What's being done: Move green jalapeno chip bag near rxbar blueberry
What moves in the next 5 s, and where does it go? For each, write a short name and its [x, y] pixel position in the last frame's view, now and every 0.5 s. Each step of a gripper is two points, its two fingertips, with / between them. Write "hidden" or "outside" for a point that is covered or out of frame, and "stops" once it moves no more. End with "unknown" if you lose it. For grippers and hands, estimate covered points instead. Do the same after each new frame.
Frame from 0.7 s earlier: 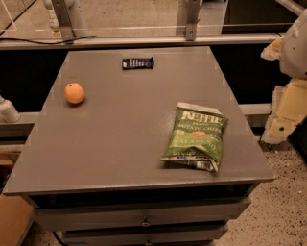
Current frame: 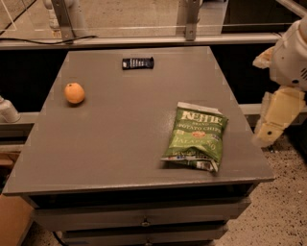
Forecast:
green jalapeno chip bag: [196, 137] [196, 137] [196, 137] [196, 137] [195, 138] [195, 136] [195, 128] [195, 116] [200, 99] [207, 77] [200, 66]
robot gripper with yellow fingers: [258, 143]/[255, 63] [238, 153]/[238, 78] [217, 162]/[222, 93] [200, 170]/[206, 109] [192, 163]/[197, 122] [188, 151]/[192, 128] [191, 133]/[193, 118] [195, 114]/[196, 105] [201, 100]/[201, 92] [206, 79]/[207, 71] [198, 67]/[199, 60]

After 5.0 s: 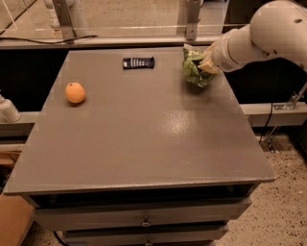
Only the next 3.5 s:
green jalapeno chip bag: [200, 66] [185, 58] [176, 58] [169, 61] [166, 63] [162, 65] [157, 68] [157, 68]
robot gripper with yellow fingers: [198, 67]/[199, 60] [183, 57]/[184, 51] [173, 56]/[174, 50] [165, 59]/[166, 54] [160, 62]/[161, 56] [155, 69]/[158, 55] [152, 79]/[162, 43] [166, 67]/[183, 19]

